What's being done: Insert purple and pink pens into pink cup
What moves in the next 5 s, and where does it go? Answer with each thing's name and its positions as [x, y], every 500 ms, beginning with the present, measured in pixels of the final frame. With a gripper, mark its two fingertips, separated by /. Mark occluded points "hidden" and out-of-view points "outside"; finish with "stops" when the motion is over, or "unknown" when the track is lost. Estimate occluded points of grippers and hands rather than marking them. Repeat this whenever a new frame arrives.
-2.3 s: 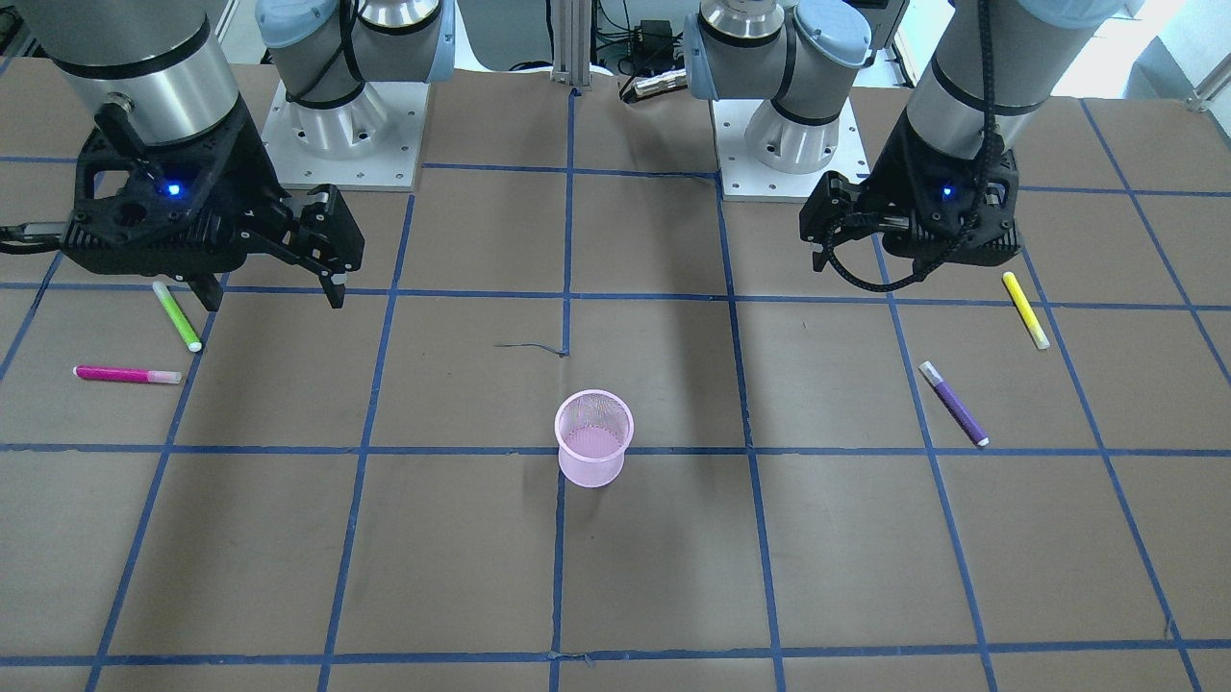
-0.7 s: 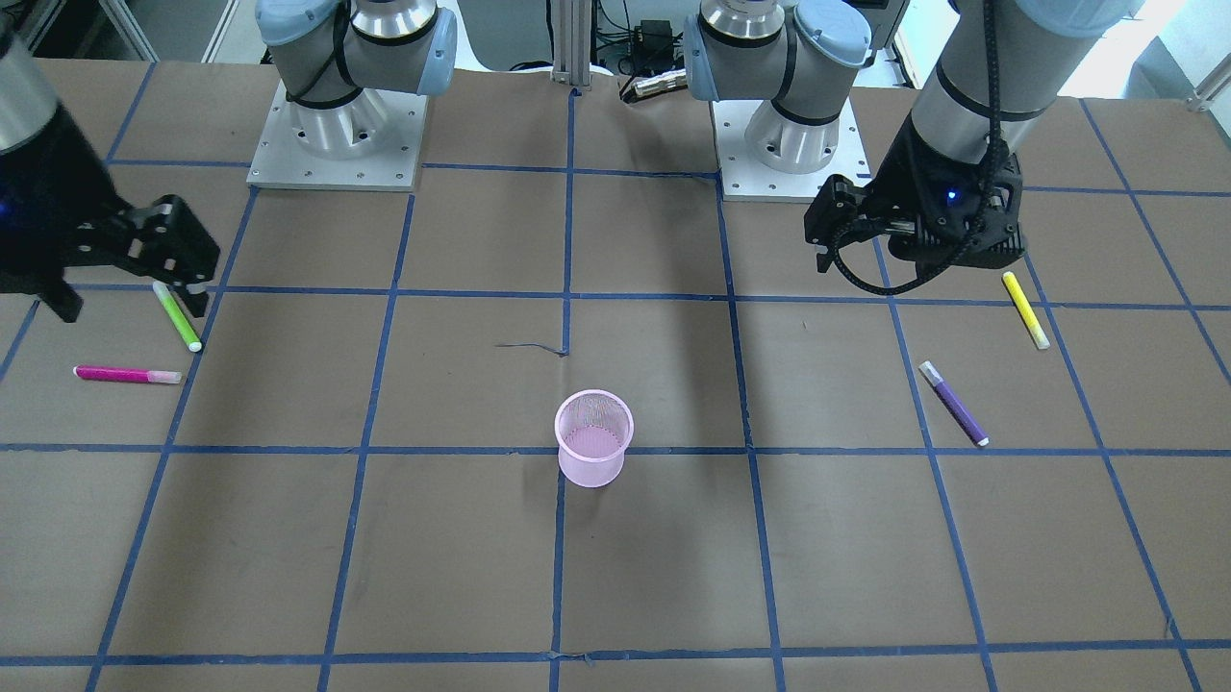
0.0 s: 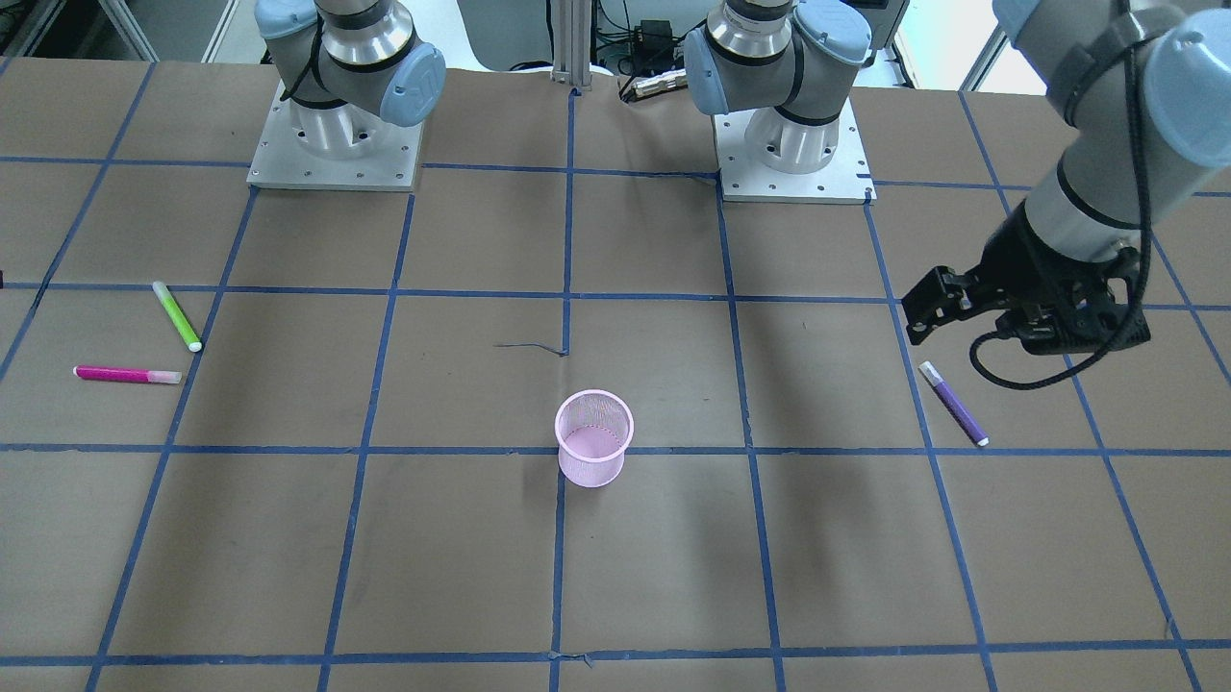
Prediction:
pink pen: [127, 375] [127, 375] [127, 375] [127, 375] [127, 375] [127, 375] [127, 375] [127, 375] [124, 378] [173, 388] [238, 400]
purple pen: [954, 404] [954, 404] [954, 404] [954, 404] [954, 404] [954, 404] [954, 404] [954, 404] [954, 404] [967, 402] [984, 400]
robot's left gripper: [990, 329]/[908, 333] [1029, 364]/[958, 378] [1040, 384]/[980, 403] [1039, 405]/[981, 425] [1028, 418]/[974, 438] [1013, 431]/[966, 449] [998, 437]/[965, 449] [993, 438]/[965, 449] [988, 439]/[966, 448] [982, 440]/[964, 447] [988, 444]/[979, 448]
robot's right gripper: outside [12, 251]/outside [53, 256]/[5, 322] [69, 317]/[30, 377] [94, 342]/[64, 398] [108, 349]/[85, 401] [113, 352]/[93, 399] [116, 363]/[103, 393] [111, 373]/[106, 384] [89, 376]/[82, 387] [128, 385]/[121, 397]

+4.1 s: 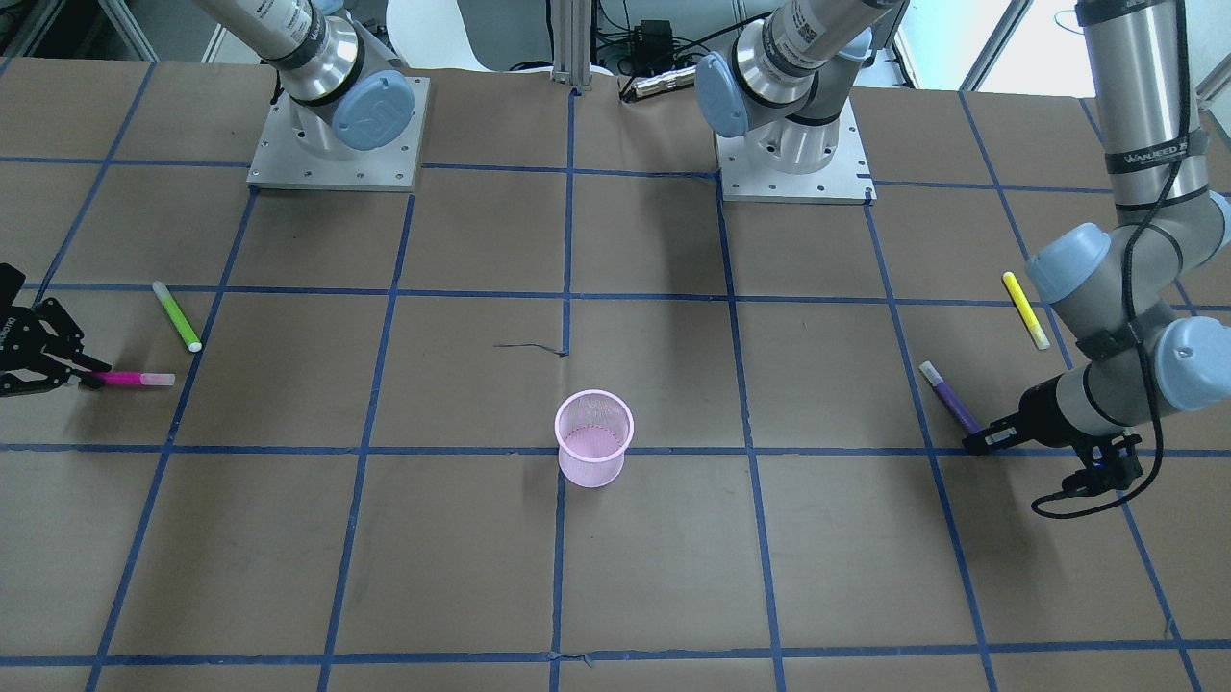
pink pen: [123, 379] [189, 391] [254, 403] [320, 415] [403, 414] [486, 412] [538, 416] [559, 424] [580, 432] stops
purple pen: [954, 404] [971, 402] [988, 400] [1006, 398] [990, 396] [974, 393] [965, 392] [963, 392] [962, 392] [911, 407] [843, 426]
robot's left gripper: [987, 438]/[965, 447] [978, 442]/[969, 446] [996, 444]/[987, 448] [1042, 441]/[1031, 446] [1032, 439]/[1021, 444] [1016, 437]/[1004, 442] [1007, 437]/[996, 442] [1006, 437]/[995, 442] [1005, 437]/[994, 442] [1003, 438]/[992, 443] [939, 469]/[926, 473]
robot's right gripper: [107, 373]/[102, 383] [88, 378]/[81, 389] [150, 388]/[143, 400] [291, 402]/[286, 415] [397, 408]/[394, 422] [482, 405]/[481, 418] [528, 398]/[530, 410] [554, 412]/[557, 424] [558, 409]/[567, 440] [547, 385]/[563, 449] [471, 353]/[458, 427]

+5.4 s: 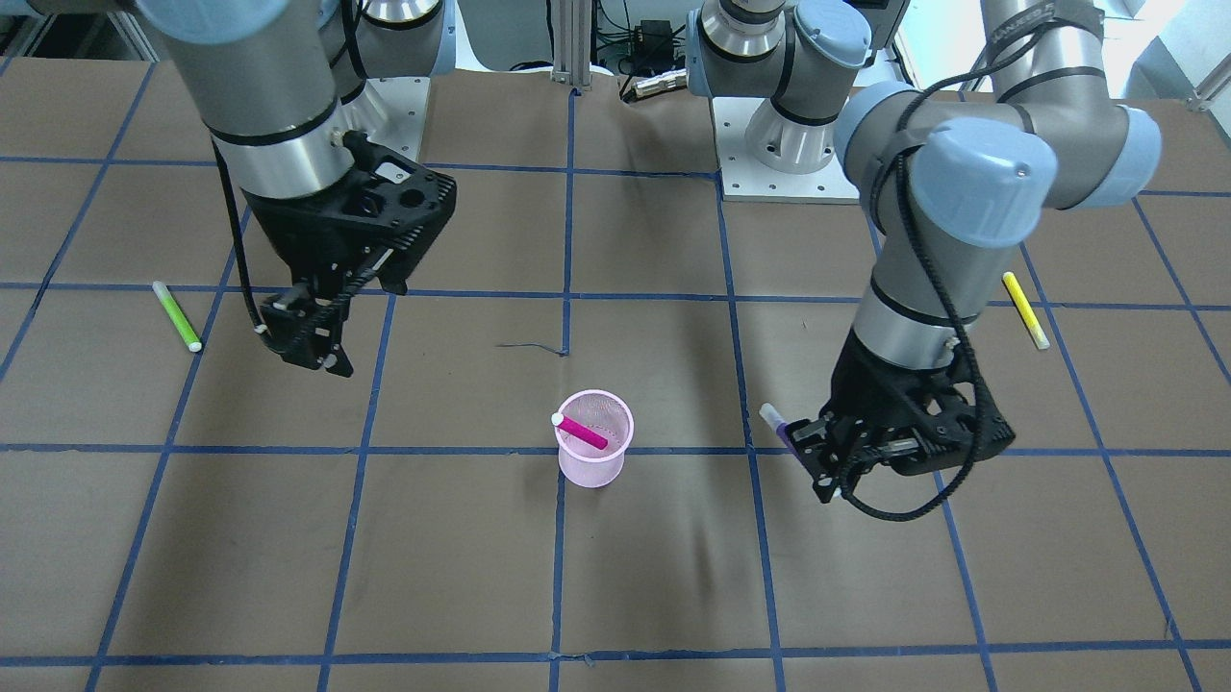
purple pen: [794, 440] [714, 444] [653, 447] [632, 448] [623, 446] [618, 445] [612, 445] [602, 446] stops
robot's left gripper: [838, 491]/[823, 495] [711, 481]/[696, 484] [667, 474]/[652, 476] [646, 483]/[631, 485] [640, 478]/[626, 480] [636, 474]/[622, 476] [633, 469]/[619, 471] [641, 465]/[607, 470] [665, 455]/[594, 465] [722, 455]/[638, 460] [839, 392]/[751, 392]
robot's right gripper: [398, 295]/[347, 369] [383, 265]/[280, 308] [384, 268]/[276, 274] [388, 281]/[290, 268] stops

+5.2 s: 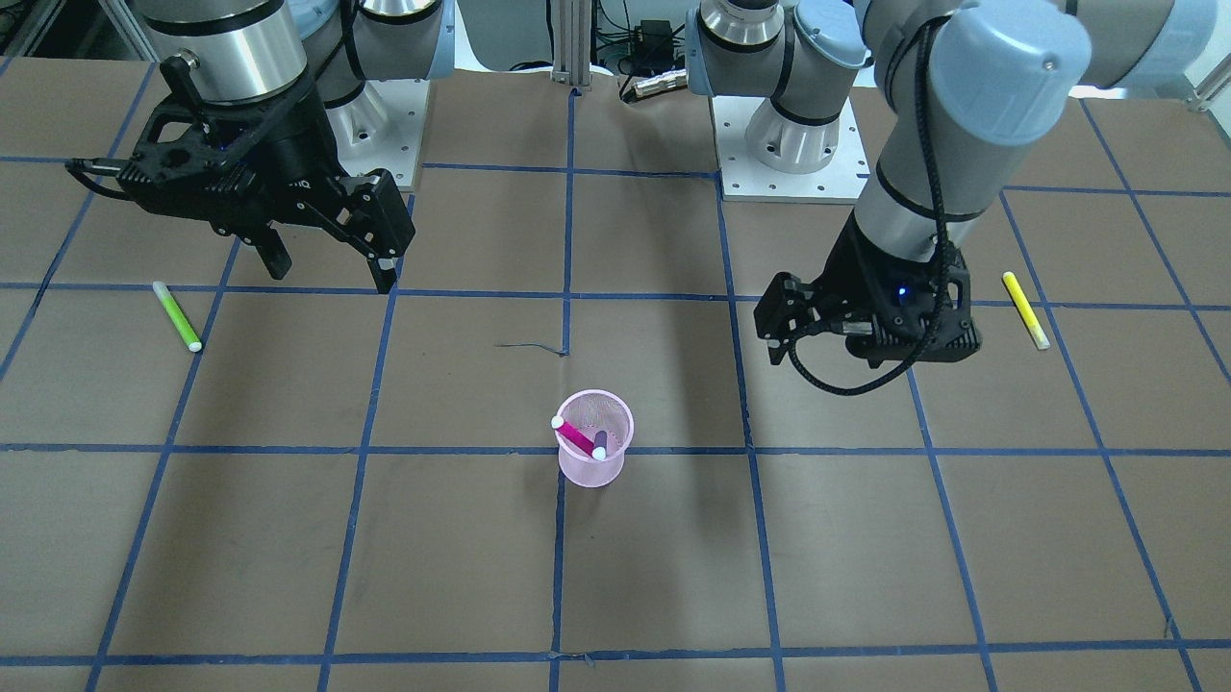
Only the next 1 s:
robot's left gripper: [871, 351]/[782, 347] [888, 294]/[799, 288] [899, 264]/[810, 261]

